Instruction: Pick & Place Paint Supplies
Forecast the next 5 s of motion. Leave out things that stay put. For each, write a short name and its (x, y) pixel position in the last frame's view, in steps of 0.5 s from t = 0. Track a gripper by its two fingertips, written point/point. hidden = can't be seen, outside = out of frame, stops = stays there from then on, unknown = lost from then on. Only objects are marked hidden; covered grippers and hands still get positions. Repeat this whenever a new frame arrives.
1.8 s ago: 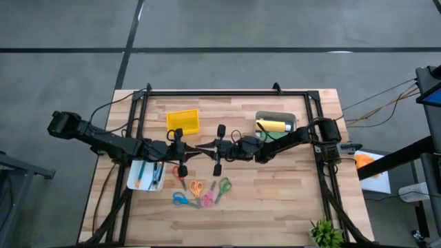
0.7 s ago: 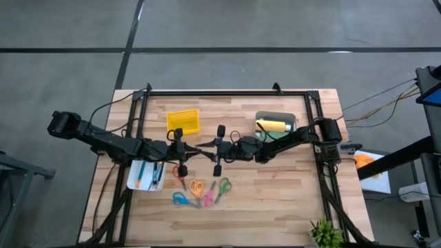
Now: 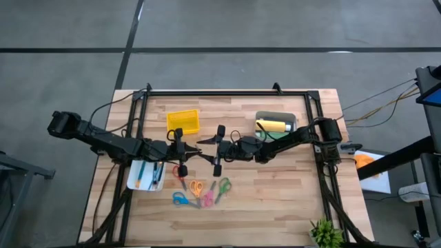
robot's left gripper: (201, 151)/(202, 151) (201, 151)/(201, 152) (201, 151)/(201, 152) (197, 151)/(197, 151) (159, 151)/(159, 151) (148, 169)/(149, 169) (150, 178)/(150, 178) (150, 177)/(150, 177) (148, 177)/(152, 178) (147, 176)/(153, 179) (156, 176)/(162, 178)
robot's right gripper: (196, 153)/(197, 142) (199, 152)/(201, 142) (227, 156)/(228, 147) (235, 157)/(236, 149) stops

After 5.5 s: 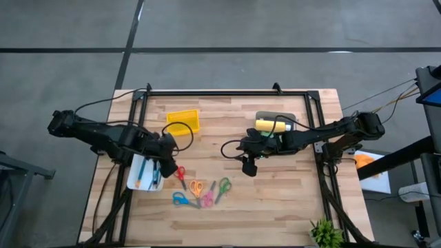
robot's left gripper: (172, 156)/(175, 162) (174, 154)/(176, 161) (176, 156)/(178, 162) (172, 156)/(174, 162) (174, 158)/(176, 165) (174, 159)/(176, 166) (174, 161)/(175, 167) (175, 161)/(176, 167) (176, 164)/(176, 164) stops

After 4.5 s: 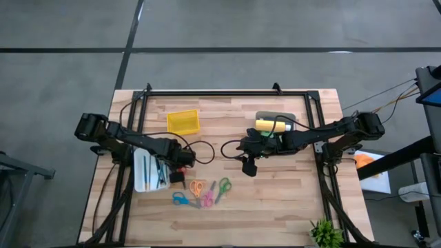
red scissors: (181, 175) (182, 175) (182, 175) (182, 175) (183, 175) (187, 167) stops
robot's left gripper: (178, 164)/(178, 164) (179, 163)/(179, 163) (180, 163)/(180, 164) (178, 162)/(179, 166) (181, 160)/(181, 164) (188, 155)/(189, 159) (186, 156)/(188, 160) (184, 156)/(187, 160) stops

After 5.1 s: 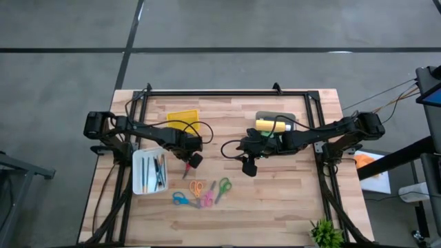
red scissors: (189, 165) (188, 151) (187, 137) (186, 126) stops
robot's left gripper: (187, 156)/(187, 156) (190, 154)/(190, 154) (187, 146)/(188, 147) (187, 116)/(187, 116) (187, 114)/(188, 114) (189, 117)/(189, 117) (188, 121)/(188, 121) (187, 119)/(188, 123) (189, 115)/(191, 120) (192, 131)/(194, 135) (192, 162)/(194, 167)

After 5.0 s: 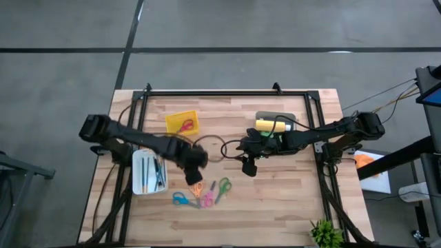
orange scissors: (196, 192) (196, 192) (196, 192) (196, 192) (195, 192) (193, 193) (192, 191) (192, 178) (188, 160) (183, 140) (184, 126)
robot's left gripper: (192, 162)/(194, 167) (191, 175)/(194, 179) (189, 177)/(193, 181) (190, 182)/(193, 186) (190, 182)/(192, 185) (190, 182)/(191, 183) (192, 181)/(193, 181) (193, 167)/(193, 167) (186, 149)/(186, 149) (185, 127)/(185, 127) (188, 110)/(188, 110)

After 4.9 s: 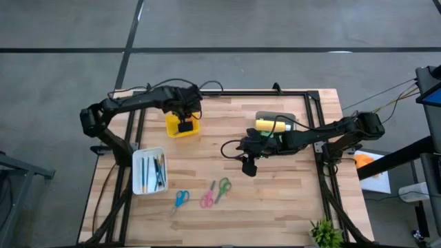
robot's left gripper: (187, 113)/(188, 113) (188, 111)/(188, 112) (189, 117)/(189, 118) (189, 115)/(189, 119) (187, 124)/(188, 128) (189, 146)/(191, 150) (186, 168)/(189, 172) (191, 189)/(195, 193) (188, 200)/(191, 203) (185, 196)/(189, 199) (186, 197)/(187, 198)

